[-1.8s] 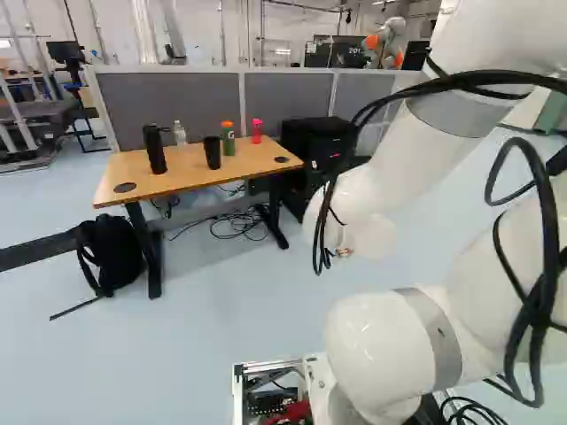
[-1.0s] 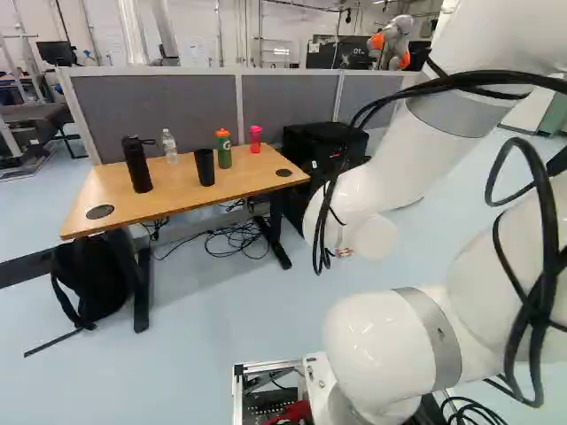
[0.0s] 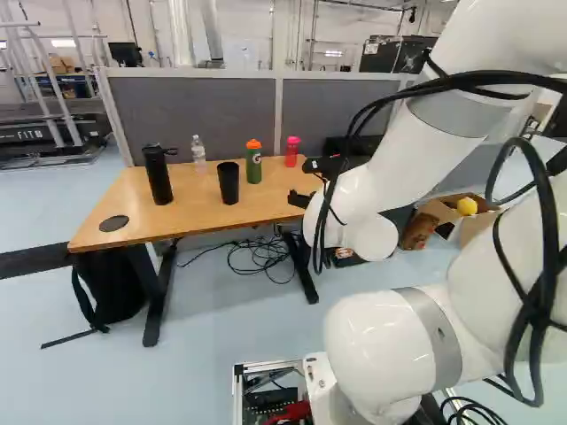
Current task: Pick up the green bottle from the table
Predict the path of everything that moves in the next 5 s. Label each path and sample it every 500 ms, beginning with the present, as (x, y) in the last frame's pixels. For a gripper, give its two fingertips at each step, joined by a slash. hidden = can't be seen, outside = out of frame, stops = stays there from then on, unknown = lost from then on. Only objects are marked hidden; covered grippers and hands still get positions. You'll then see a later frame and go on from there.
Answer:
green bottle with orange cap: (253, 162) (273, 167) (282, 172) stops
robot's right gripper: (291, 190)/(329, 189) (291, 190)/(329, 189) (289, 188)/(327, 185) (284, 184)/(320, 180) (278, 179)/(312, 174) (275, 174)/(306, 168) (270, 170)/(301, 163) (268, 166)/(296, 158) (265, 163)/(293, 156) (265, 169)/(292, 162) (267, 172)/(289, 166)

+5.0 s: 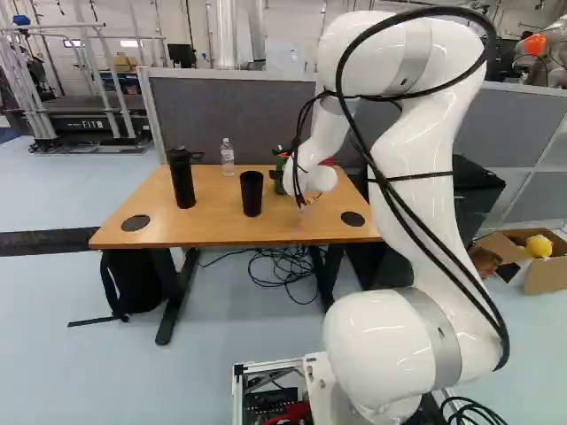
green bottle with orange cap: (283, 172) (284, 171) (285, 165) (289, 160) (293, 155) (297, 151) (300, 154) (303, 157) (305, 161) (306, 165) (309, 174)
robot's right gripper: (267, 172)/(289, 166) (271, 169)/(283, 166) (272, 163)/(284, 160) (275, 157)/(288, 154) (278, 152)/(292, 149) (282, 147)/(297, 145) (286, 152)/(301, 150) (287, 155)/(303, 152) (288, 158)/(305, 156) (289, 160)/(306, 158) (293, 169)/(309, 167)

